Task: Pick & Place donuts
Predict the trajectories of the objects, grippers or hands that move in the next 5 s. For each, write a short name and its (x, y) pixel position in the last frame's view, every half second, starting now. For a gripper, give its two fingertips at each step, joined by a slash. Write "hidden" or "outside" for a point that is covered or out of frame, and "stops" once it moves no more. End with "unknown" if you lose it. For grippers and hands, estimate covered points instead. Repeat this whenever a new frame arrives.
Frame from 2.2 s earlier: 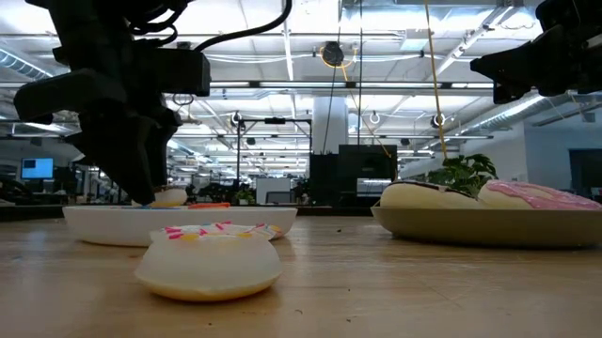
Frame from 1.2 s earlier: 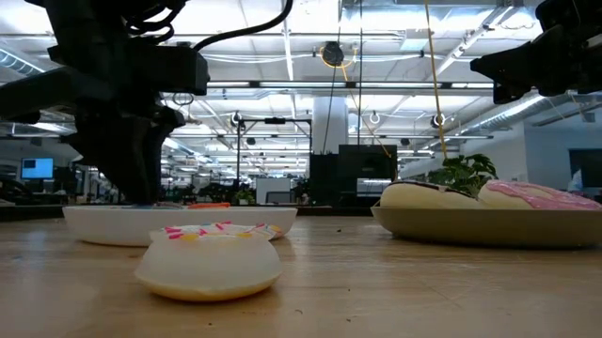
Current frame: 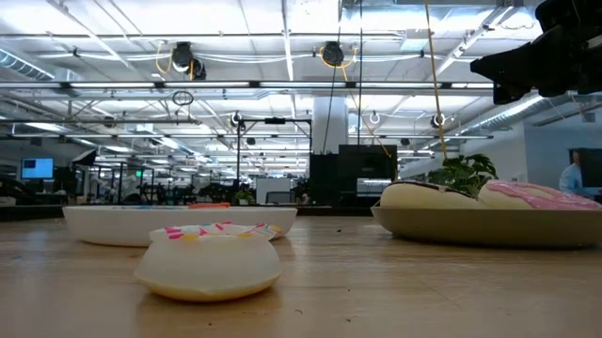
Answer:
white donut with sprinkles: (208, 263) (208, 263) (208, 263) (208, 263) (208, 263) (208, 263) (205, 264) (202, 265) (192, 267) (187, 244) (195, 184)
robot's left gripper: outside outside outside outside outside outside (303, 107)/(255, 89) (264, 211)/(197, 225) (270, 215)/(211, 228) (242, 265)/(179, 291) (180, 287)/(174, 288)

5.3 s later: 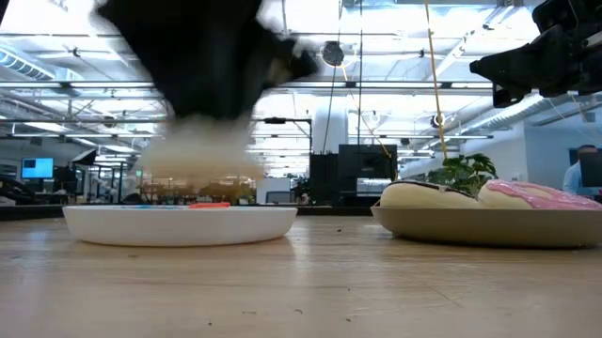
white donut with sprinkles: (199, 152) (259, 66) (248, 202) (243, 216) stops
robot's left gripper: (209, 167)/(206, 167) (264, 68)/(262, 67) (250, 222)/(249, 223) (263, 204)/(246, 213) (247, 118)/(225, 122) outside outside (140, 40)/(140, 40) (140, 83)/(140, 83) (152, 85)/(151, 85) (157, 118)/(157, 118)
robot's right gripper: (476, 65)/(476, 65) (476, 65)/(476, 65) (476, 66)/(476, 66) (476, 66)/(476, 66) (476, 65)/(476, 65) (476, 67)/(476, 67) (476, 60)/(476, 60) (478, 67)/(478, 67) (480, 55)/(480, 55) (460, 61)/(460, 61) (457, 93)/(457, 93)

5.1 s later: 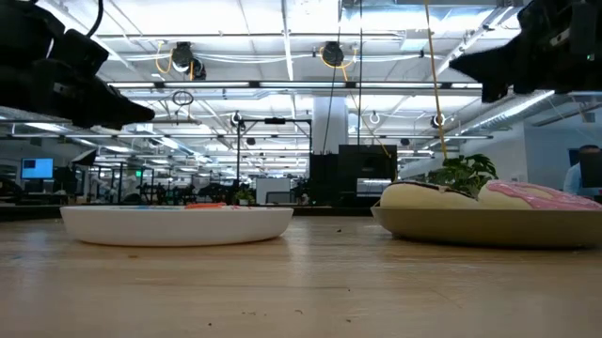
robot's left gripper: (157, 115)/(157, 115) (151, 97)/(151, 97) (154, 100)/(152, 99) (155, 94)/(153, 93) stops
robot's right gripper: (456, 80)/(456, 80) (473, 74)/(473, 74) (473, 86)/(473, 86) stops

